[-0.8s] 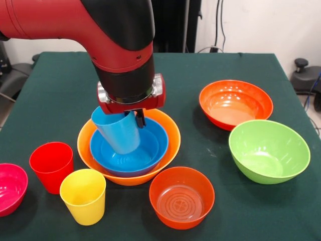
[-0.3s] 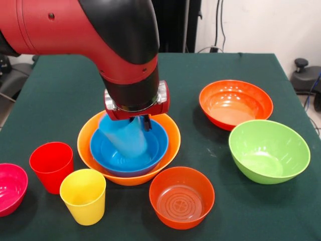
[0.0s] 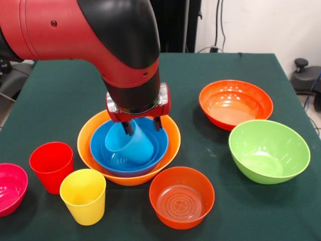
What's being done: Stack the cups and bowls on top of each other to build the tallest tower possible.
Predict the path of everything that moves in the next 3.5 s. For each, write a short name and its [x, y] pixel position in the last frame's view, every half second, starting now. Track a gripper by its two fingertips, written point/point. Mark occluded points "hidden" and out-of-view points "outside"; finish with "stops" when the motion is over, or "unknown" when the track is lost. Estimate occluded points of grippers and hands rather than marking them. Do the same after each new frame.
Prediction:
light blue cup: [130, 142] [139, 142] stops
gripper: [157, 132]/[136, 135] [157, 132]/[136, 135] [157, 132]/[137, 135] [157, 124]/[135, 128] [150, 112]/[125, 116] [132, 113]/[107, 116] [115, 126]/[88, 129] [96, 153]/[68, 154]

